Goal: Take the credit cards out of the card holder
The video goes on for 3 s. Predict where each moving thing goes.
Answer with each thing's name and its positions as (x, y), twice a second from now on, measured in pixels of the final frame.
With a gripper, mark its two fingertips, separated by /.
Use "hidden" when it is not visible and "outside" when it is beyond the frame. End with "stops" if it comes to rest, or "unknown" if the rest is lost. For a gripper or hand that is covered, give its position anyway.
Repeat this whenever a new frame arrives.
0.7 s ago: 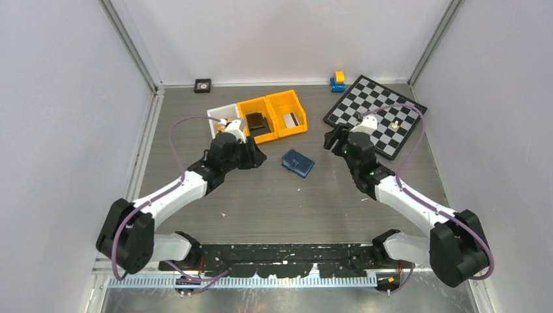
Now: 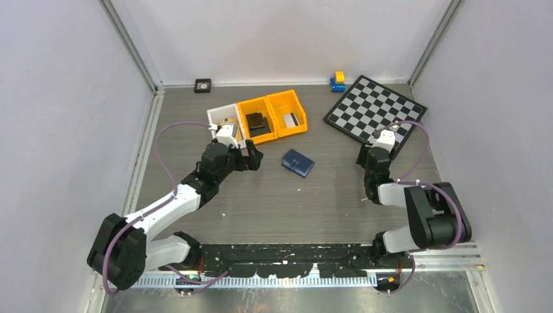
robot's left gripper: (239, 151)/(262, 153) (235, 153)/(257, 154) (233, 151)/(256, 153) (230, 150)/(254, 152) (199, 150)/(225, 151) (196, 157)/(219, 158) (193, 151)/(217, 152)

